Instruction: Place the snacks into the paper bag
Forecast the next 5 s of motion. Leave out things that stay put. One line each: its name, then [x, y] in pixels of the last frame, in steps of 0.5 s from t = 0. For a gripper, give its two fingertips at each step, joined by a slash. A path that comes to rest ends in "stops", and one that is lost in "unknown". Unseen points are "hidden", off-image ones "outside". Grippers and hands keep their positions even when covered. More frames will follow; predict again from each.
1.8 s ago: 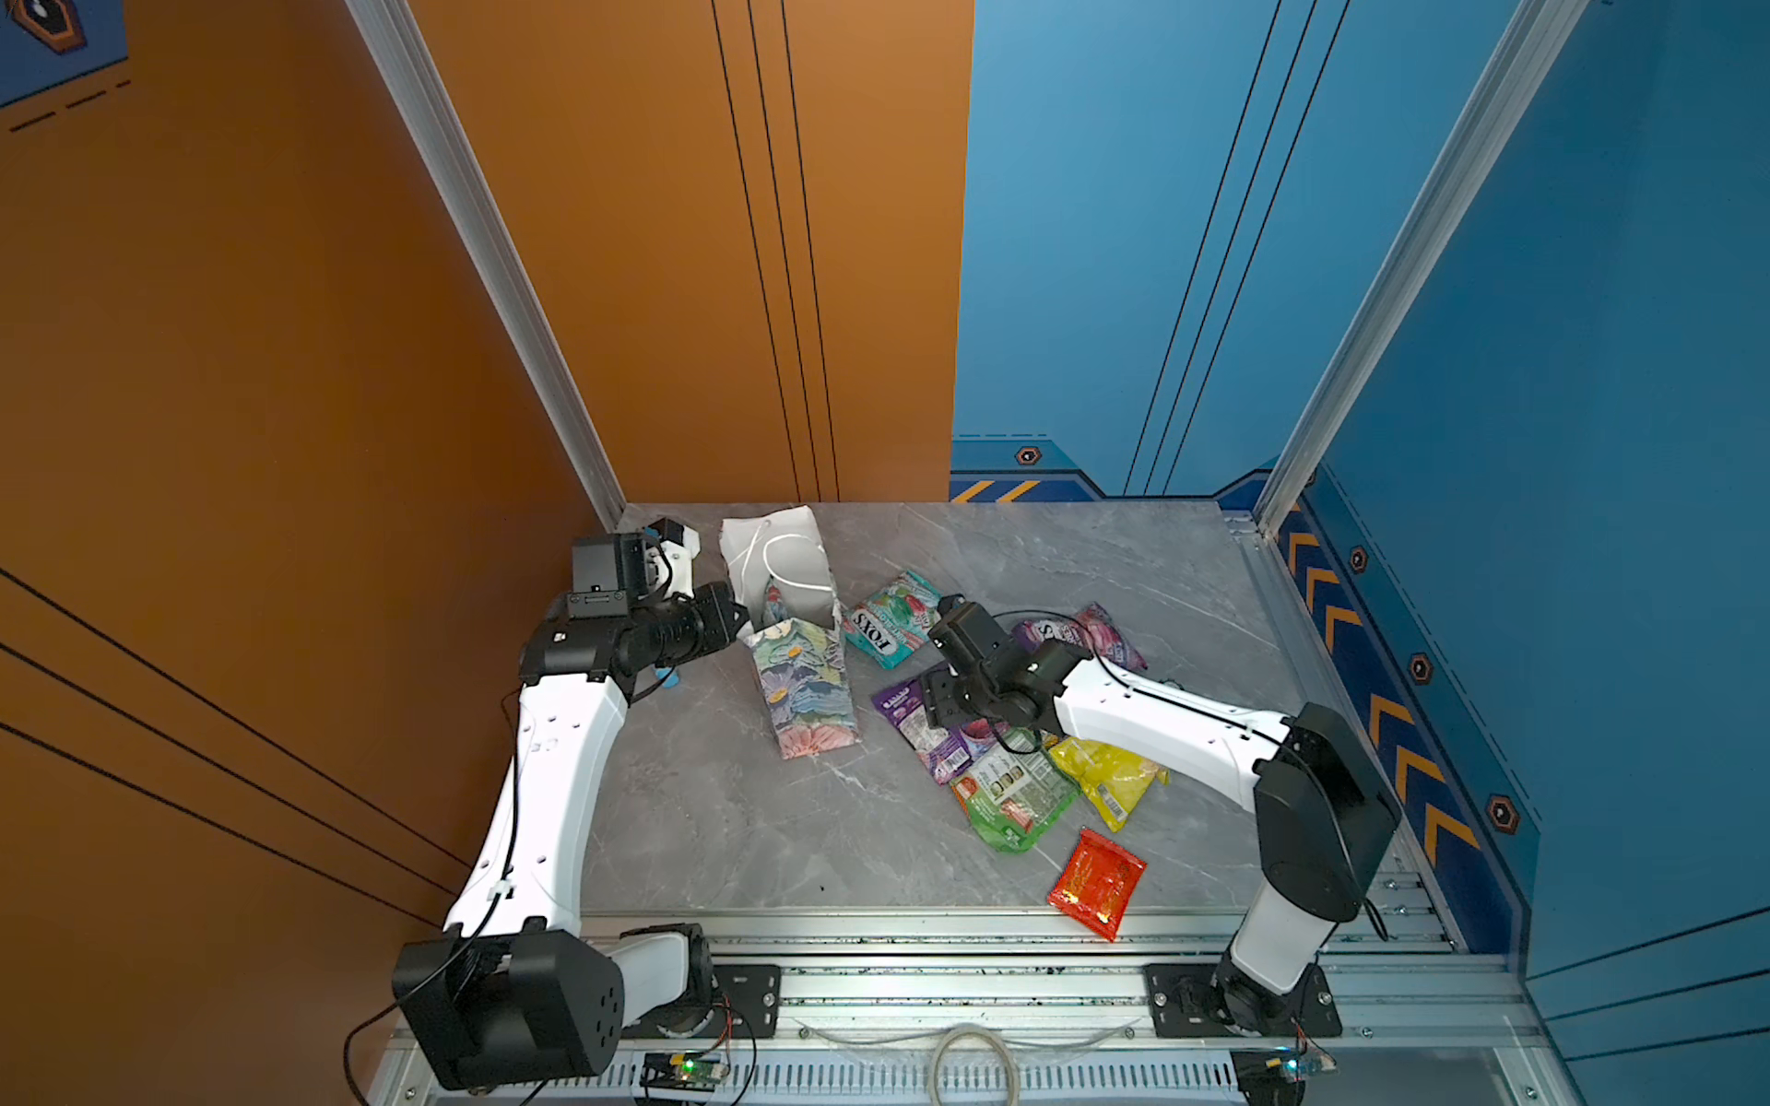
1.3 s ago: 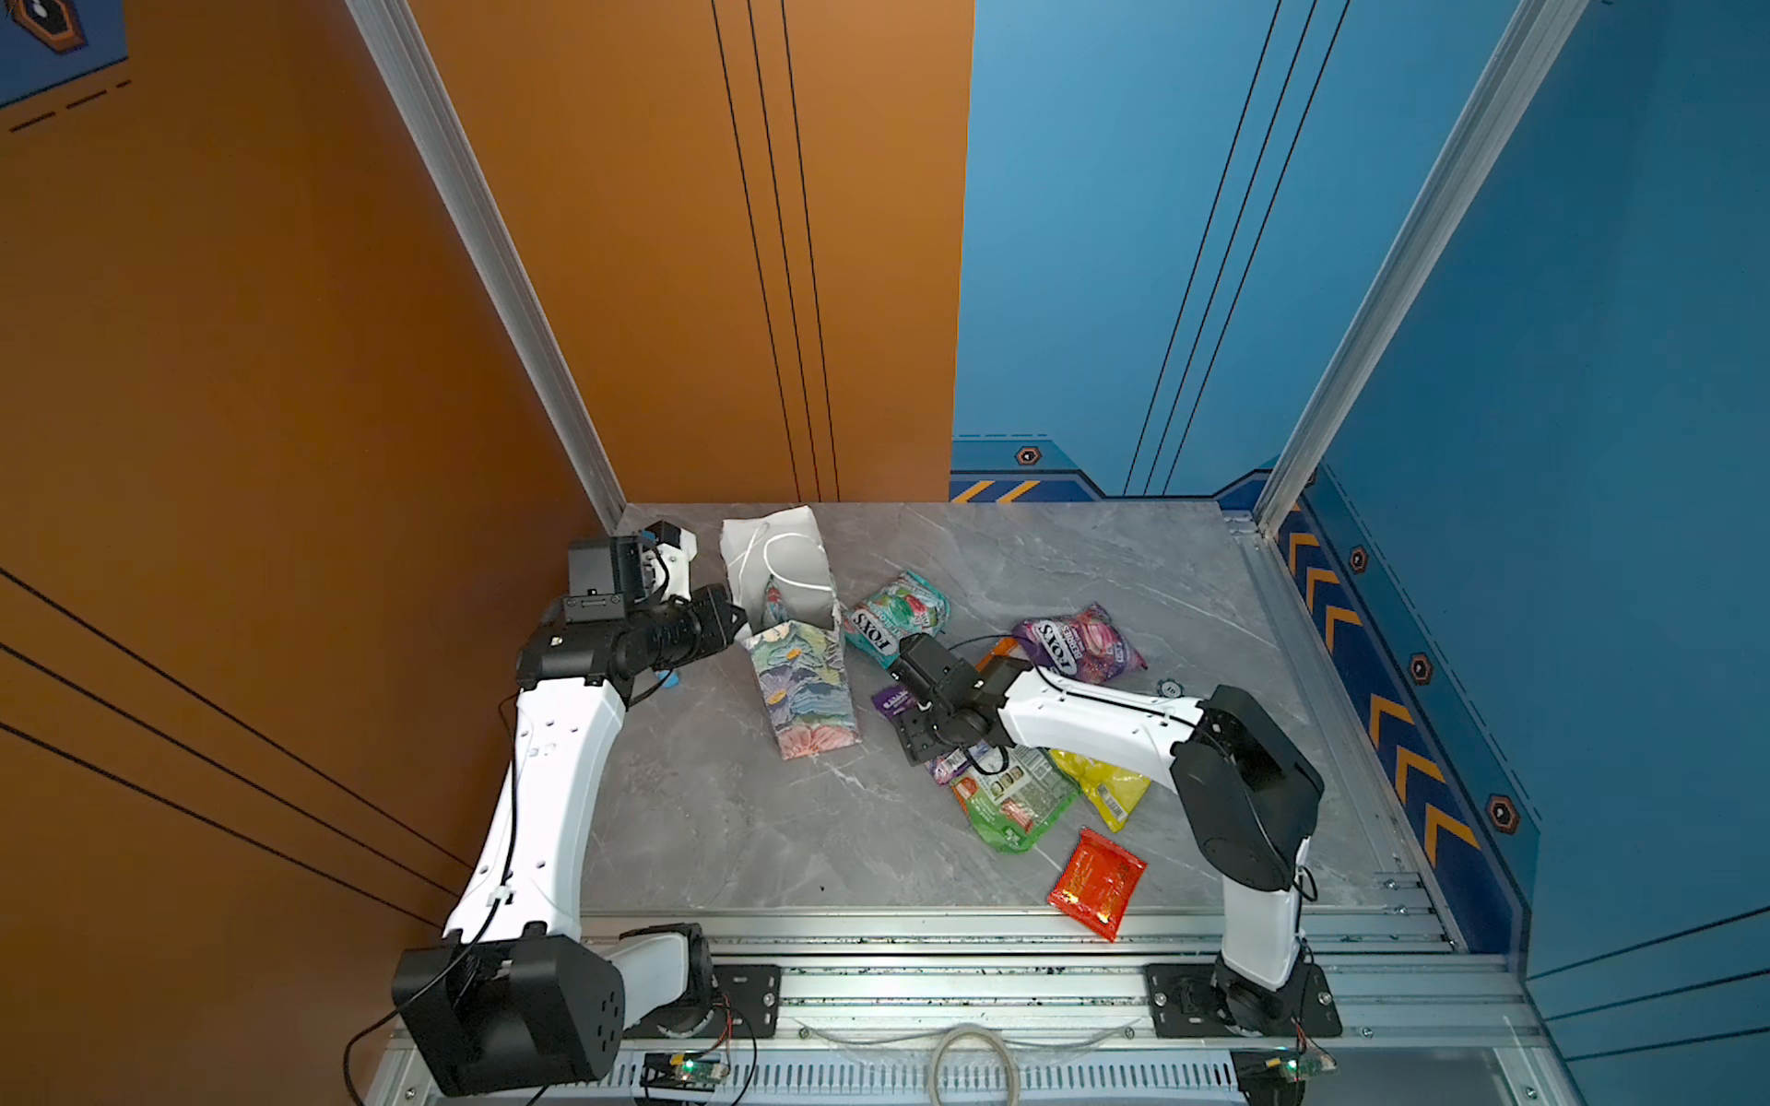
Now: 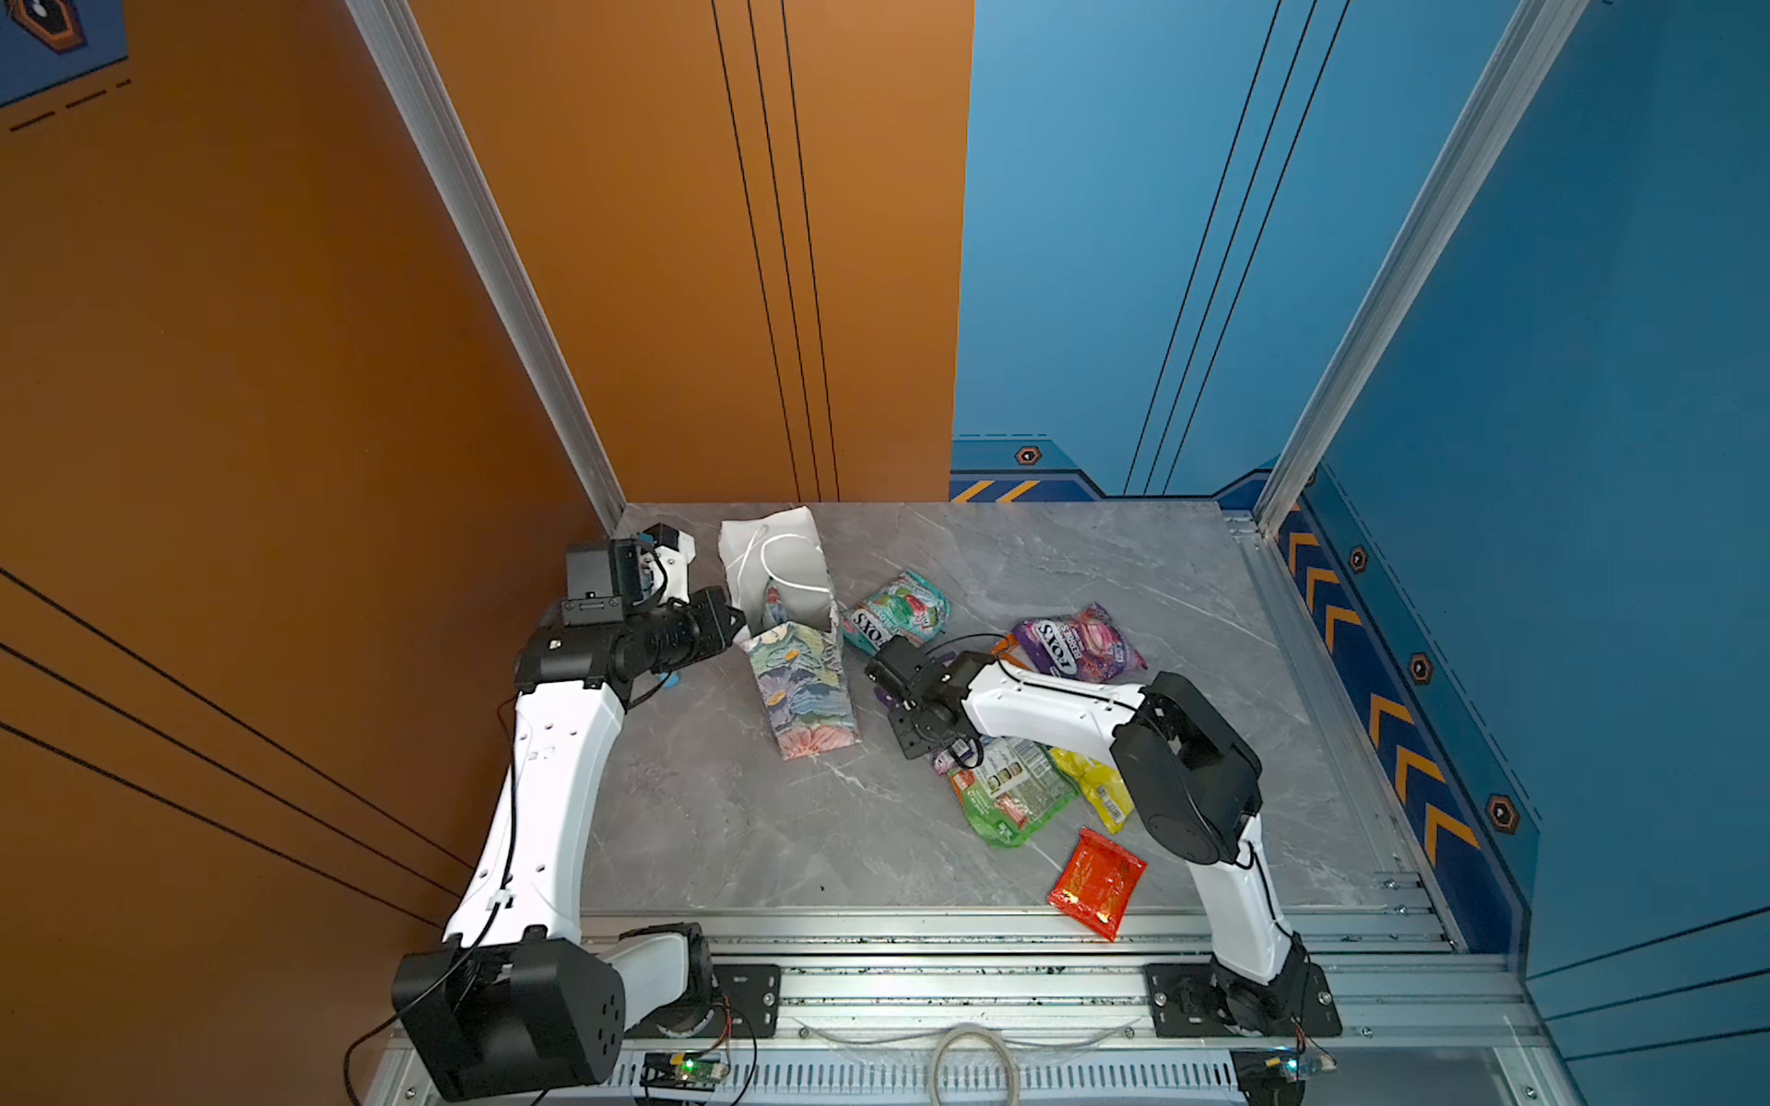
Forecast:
purple snack pouch: [935, 719] [937, 709] [926, 684] [913, 658] [897, 575] [871, 481] [801, 455] [766, 457] [752, 488] [747, 519] [748, 536]
robot's right gripper: [911, 736]/[939, 723] [918, 720]/[920, 719] [909, 685]/[911, 685] [910, 651]/[912, 652] [897, 565]/[898, 565] [876, 469]/[877, 469] [804, 442]/[805, 443] [765, 442]/[766, 442] [746, 466]/[747, 467] [744, 495]/[745, 495] [754, 520]/[754, 520]

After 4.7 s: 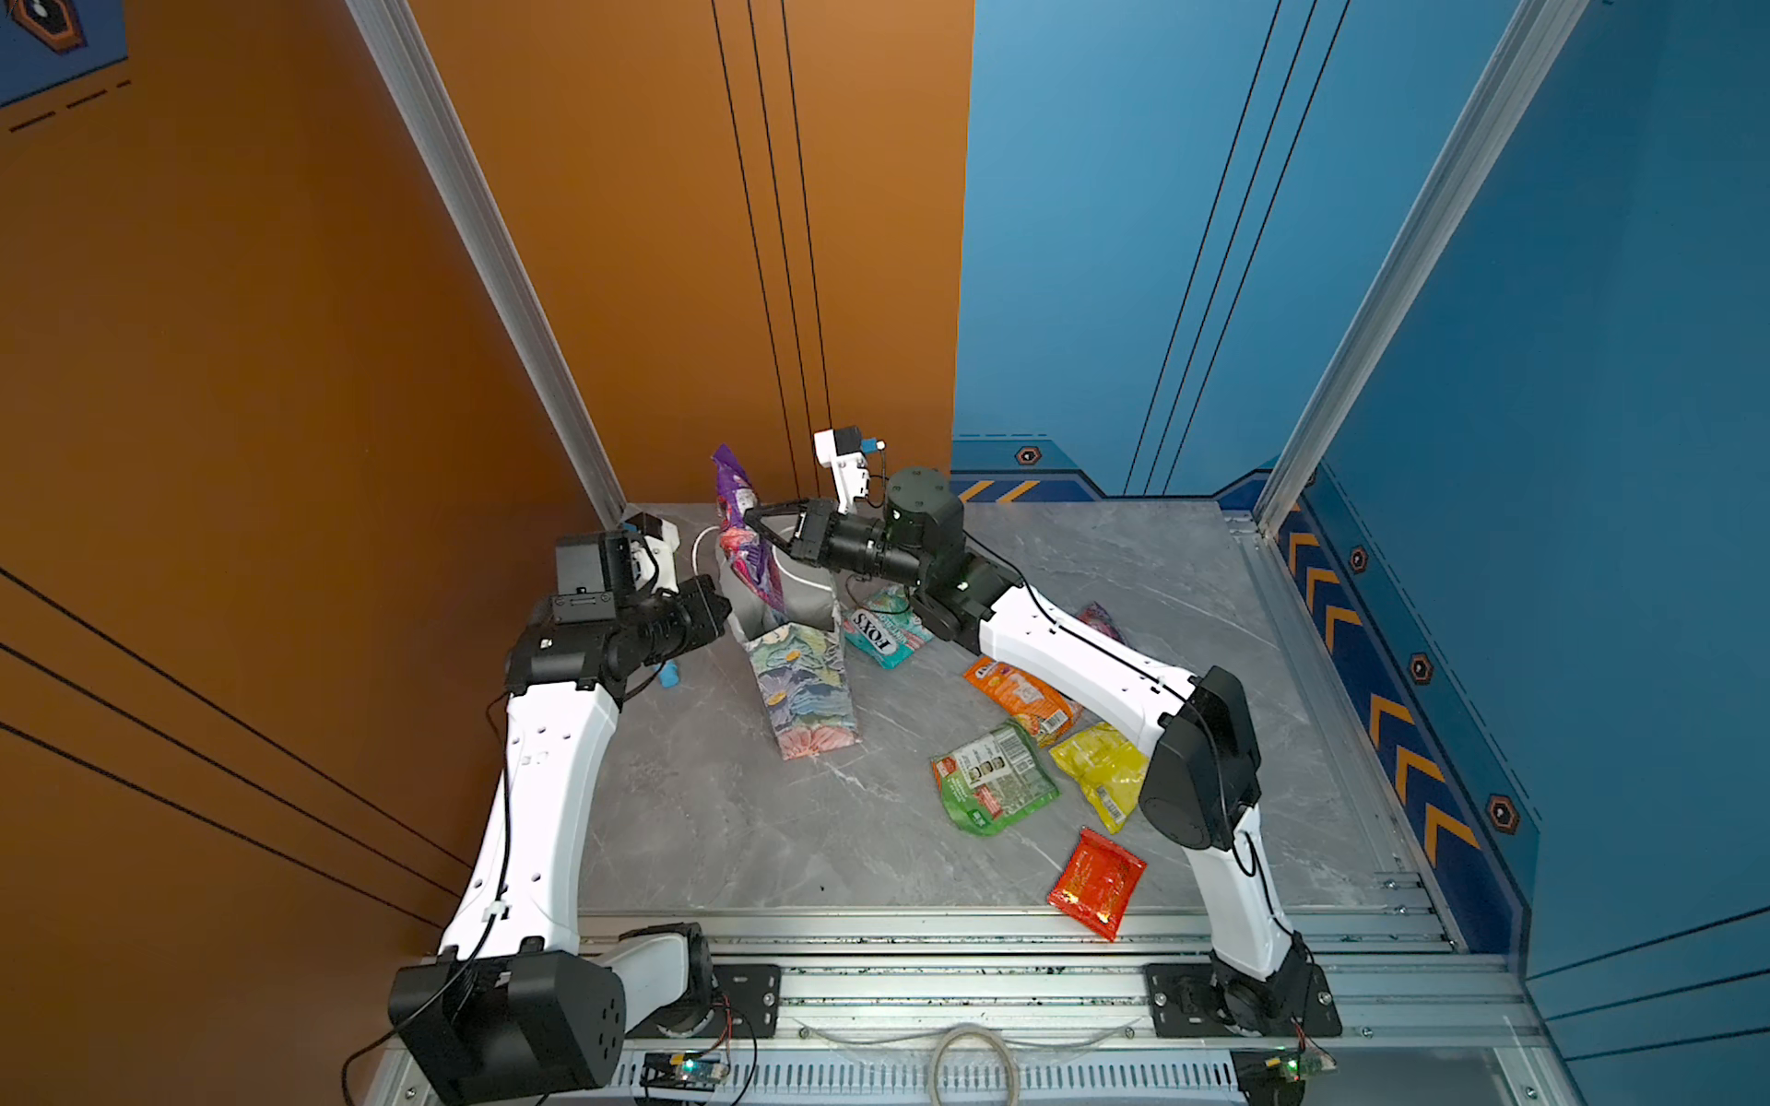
purple snack pouch: [747, 531] [749, 539] [743, 558] [755, 594] [773, 636] [780, 653] stops
robot's right gripper: [747, 514]/[747, 514] [751, 522]/[752, 522] [738, 534]/[739, 534] [737, 541]/[740, 544] [797, 501]/[807, 512] [913, 533]/[940, 539] [1042, 652]/[1091, 668] [1119, 728]/[1170, 759] [1123, 716]/[1170, 748] [1121, 674]/[1157, 707] [1105, 656]/[1131, 689]

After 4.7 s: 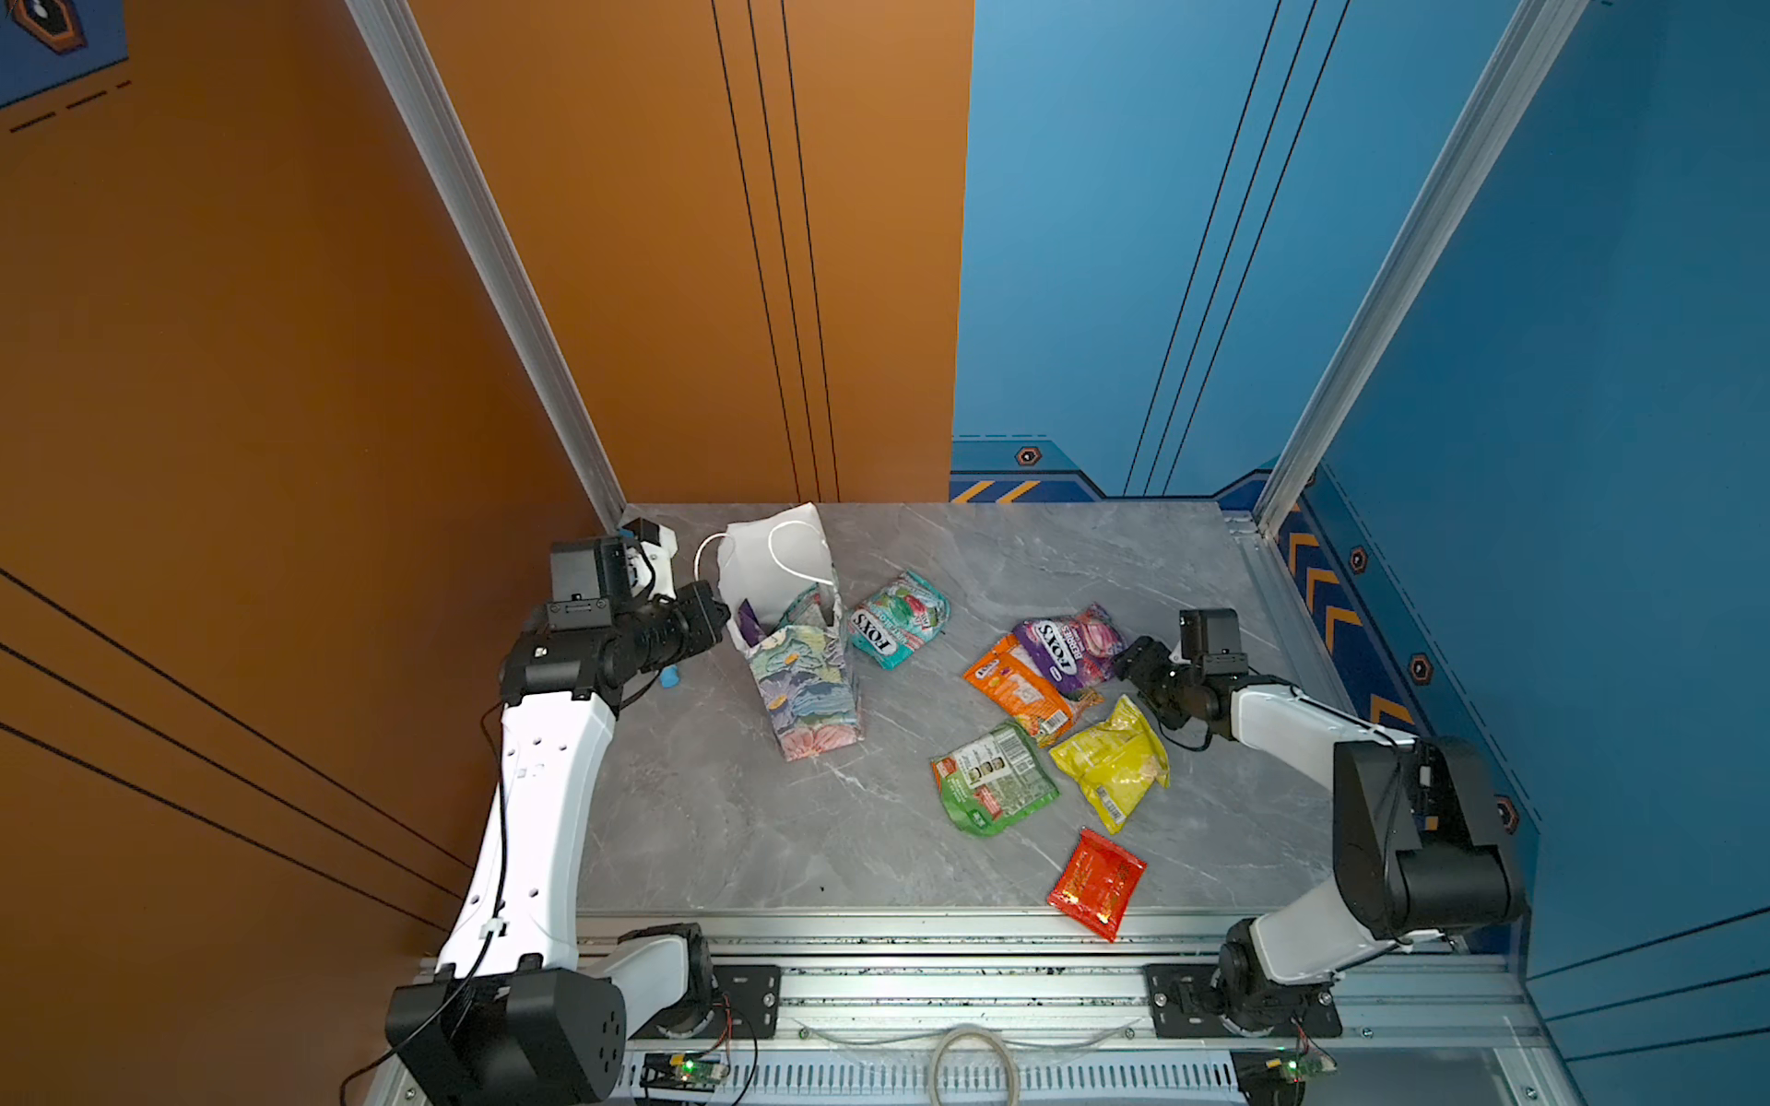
purple and pink candy bag: [1079, 650] [1071, 646] [1064, 638] [1052, 613] [1026, 567] [969, 507] [896, 445] [835, 456] [802, 471] [789, 495] [807, 521]
robot's right gripper: [1113, 661]/[1145, 694] [1102, 647]/[1124, 678] [1106, 643]/[1108, 647] [1090, 606]/[1091, 608] [1059, 549]/[1061, 550] [1006, 501]/[1007, 501] [928, 420]/[930, 420] [852, 426]/[853, 426] [810, 438]/[811, 437] [800, 471]/[802, 470] [824, 488]/[825, 487]

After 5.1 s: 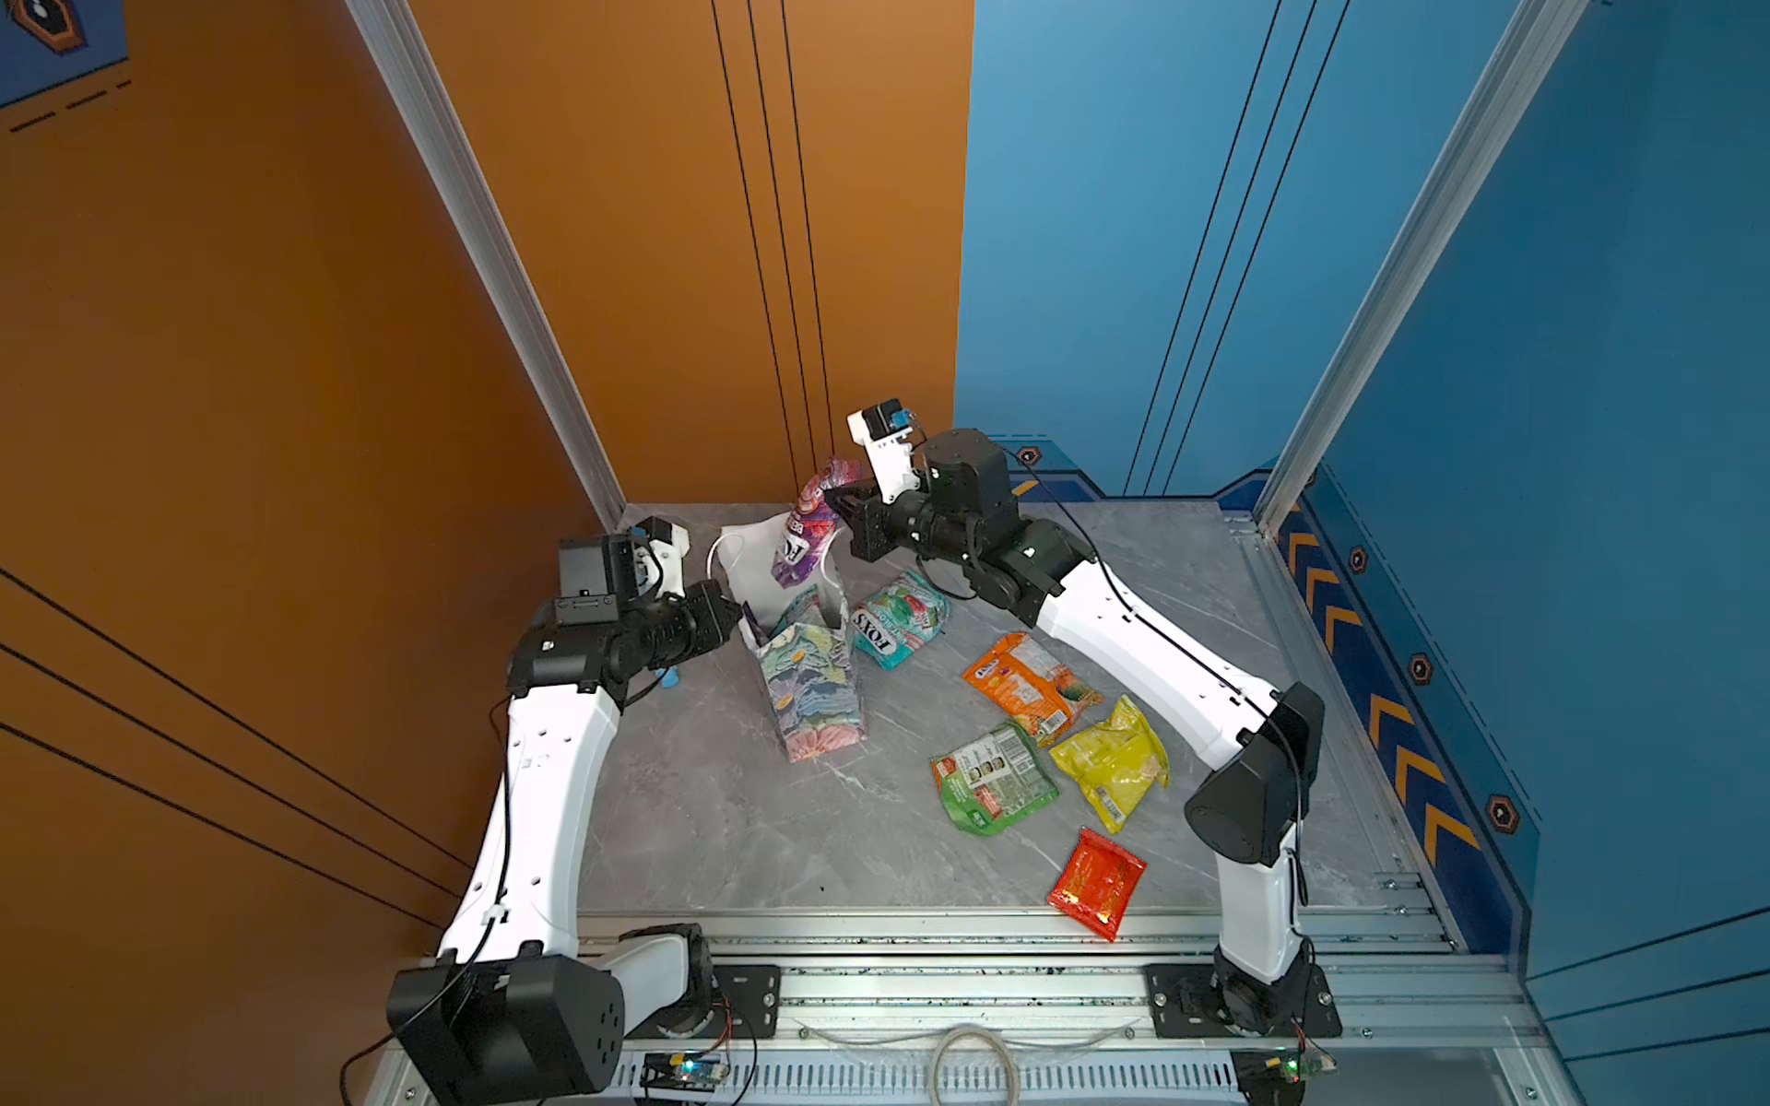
purple and pink candy bag: [810, 525] [799, 559] [787, 572] [781, 575] [787, 571] [788, 625] stops
robot's right gripper: [827, 495]/[828, 494] [811, 531]/[812, 530] [787, 545]/[788, 544] [782, 541]/[783, 540] [793, 542]/[794, 541] [814, 516]/[833, 504] [913, 514]/[946, 508] [1028, 640]/[1073, 646] [1025, 654]/[1068, 661] [956, 608]/[987, 614] [933, 592]/[953, 596]

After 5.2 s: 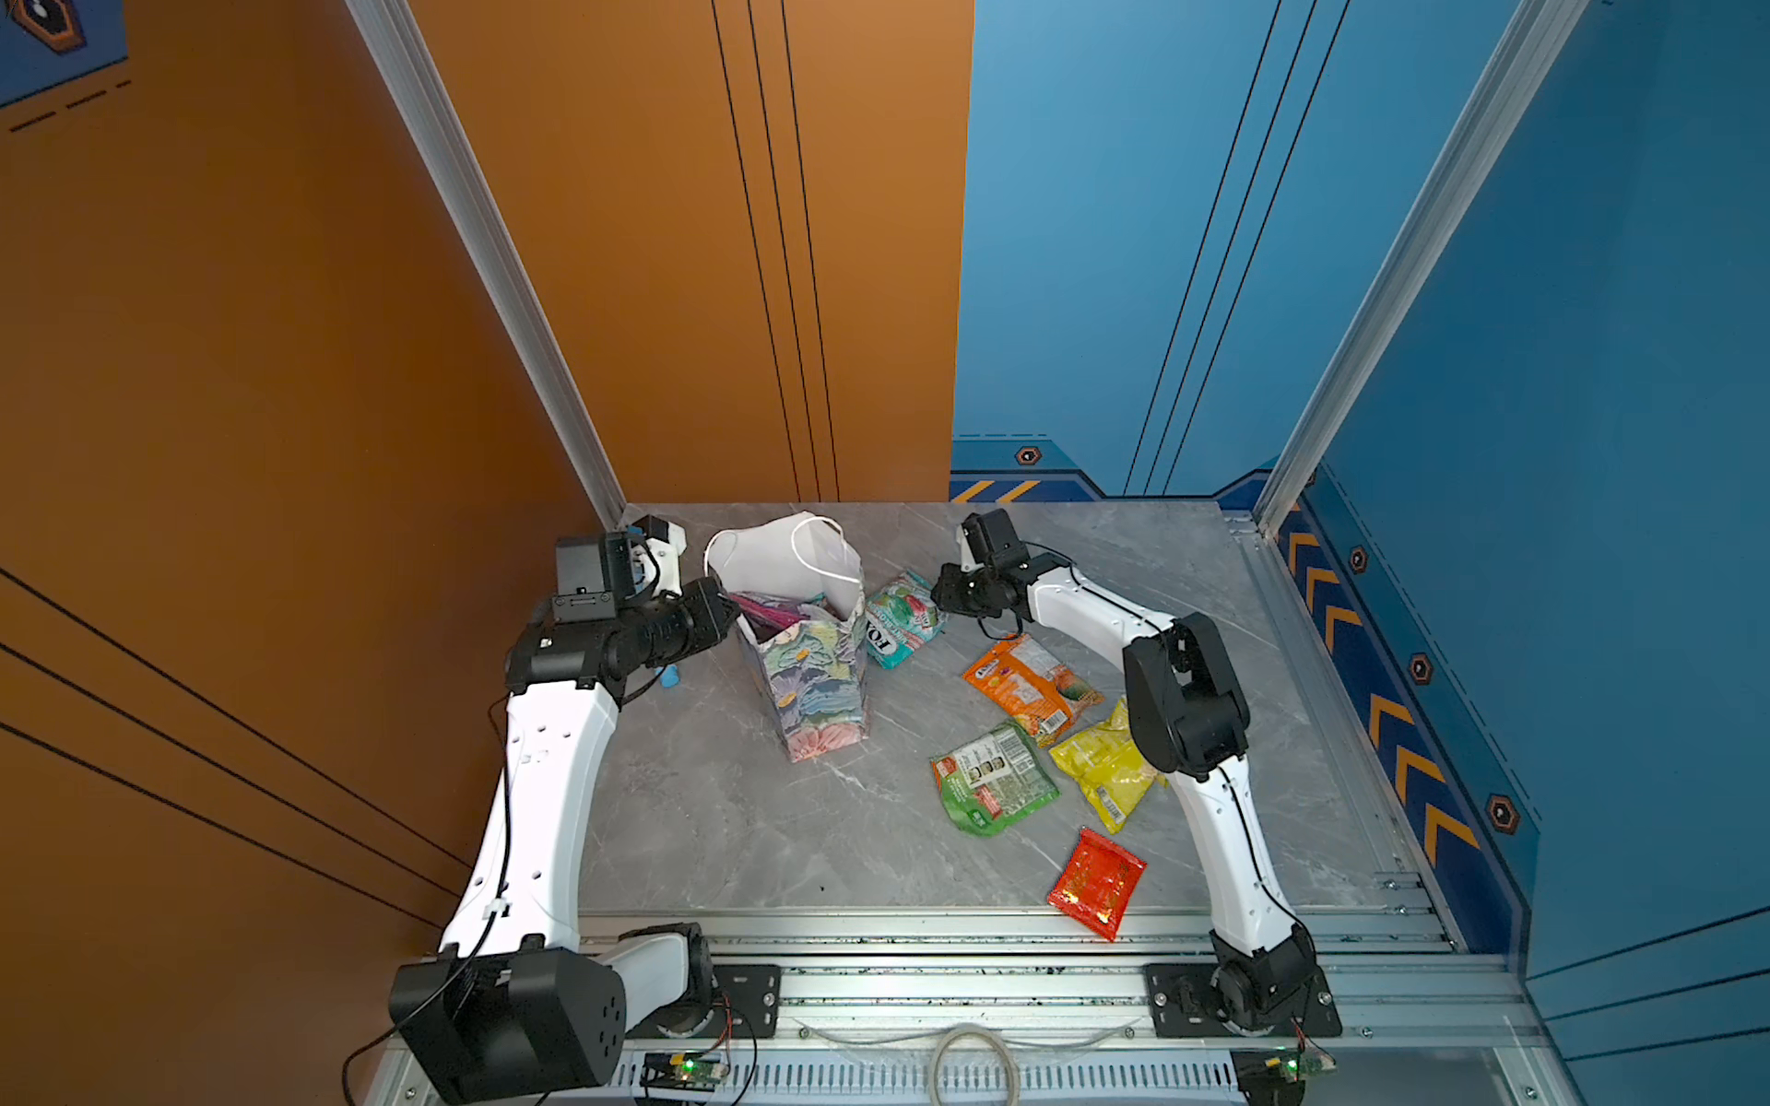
teal candy bag: [896, 619] [896, 619] [899, 622] [946, 578] [918, 533] [897, 478] [864, 455] [810, 458] [791, 502] [783, 549] [785, 571]
robot's right gripper: [933, 594]/[949, 597] [929, 606]/[946, 610] [937, 607]/[939, 608] [944, 542]/[946, 543] [927, 511]/[929, 511] [911, 432]/[913, 432] [872, 419]/[874, 419] [817, 412]/[818, 412] [781, 469]/[783, 468] [777, 511]/[778, 510] [773, 531]/[774, 530]

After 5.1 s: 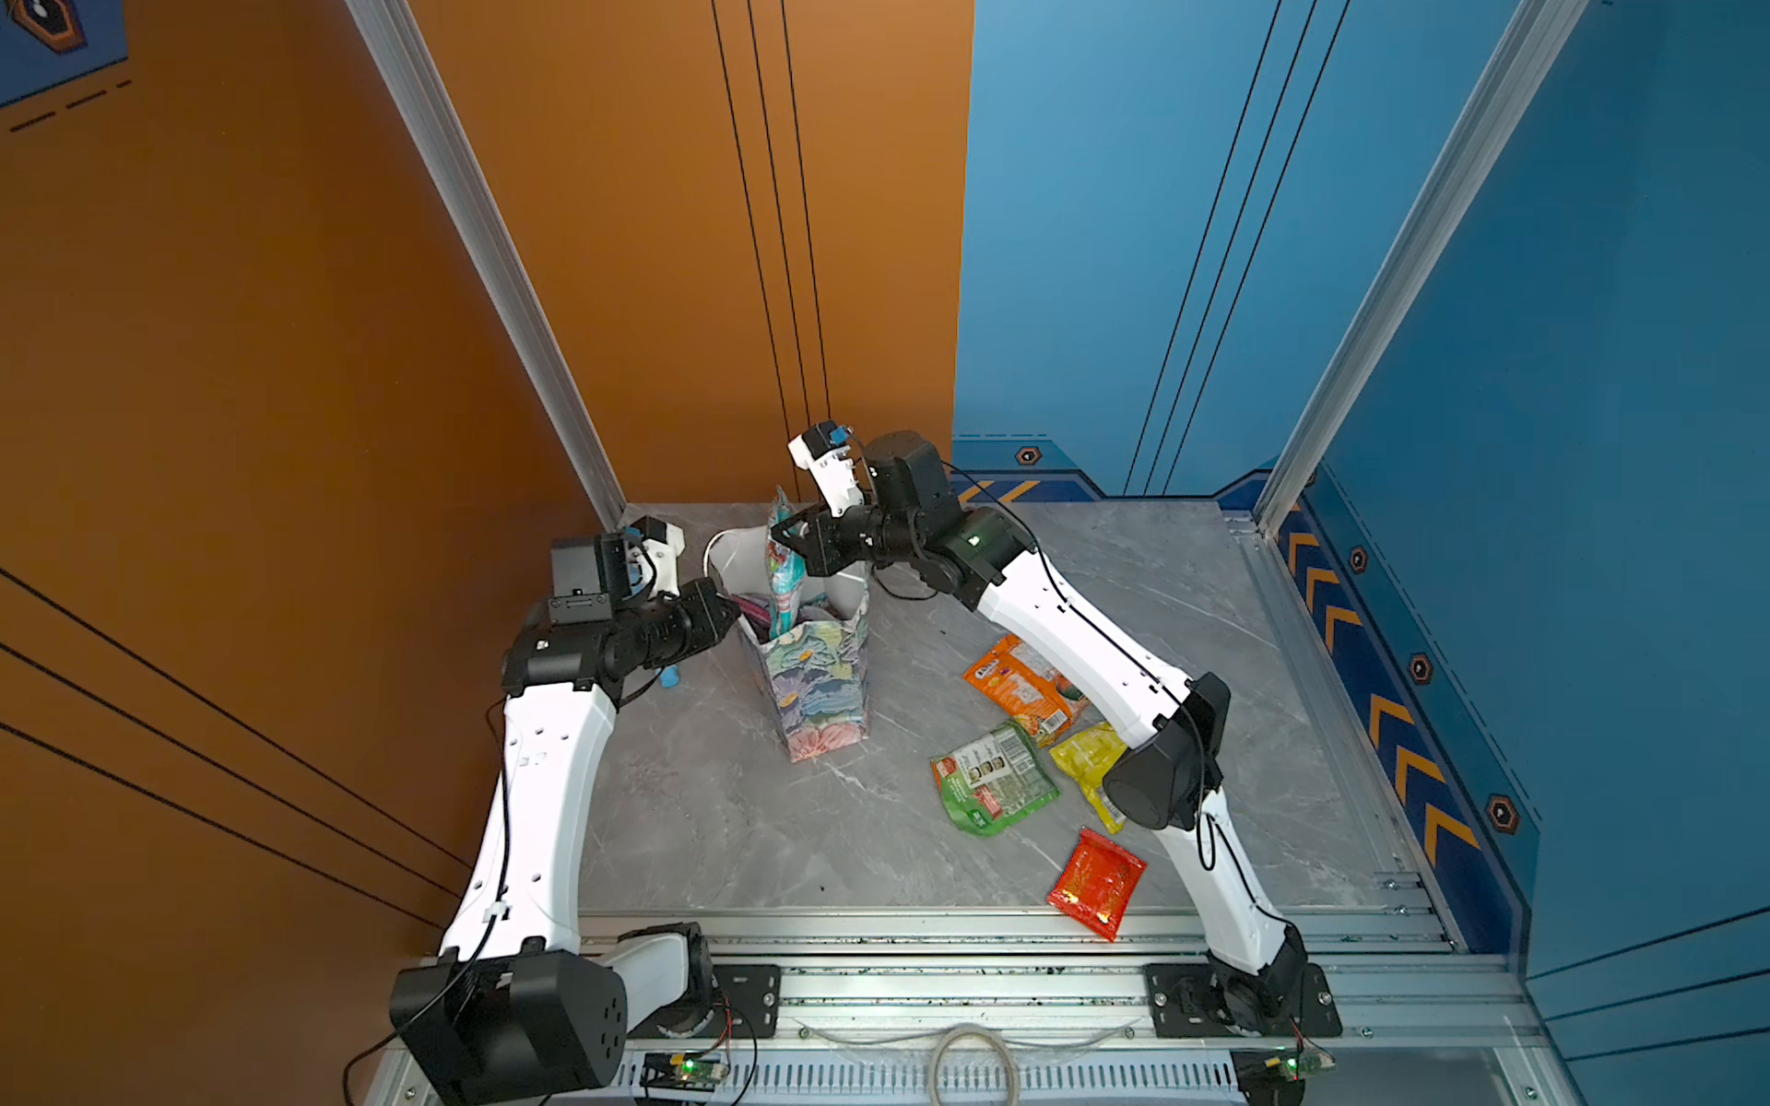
teal candy bag: [785, 575] [832, 589] stops
orange snack bag: [1032, 688] [1032, 688] [1032, 688] [1032, 688] [1032, 688] [1025, 688] [993, 683] [979, 680] [973, 678] [961, 674] [954, 672]
robot's right gripper: [775, 531]/[776, 531] [832, 513]/[858, 510] [953, 537]/[991, 538] [1036, 626]/[1078, 635] [1032, 658]/[1087, 668] [1028, 678]/[1090, 690] [983, 687]/[1042, 700] [990, 668]/[1043, 681] [982, 672]/[1020, 682] [977, 679]/[994, 683] [976, 673]/[981, 674]

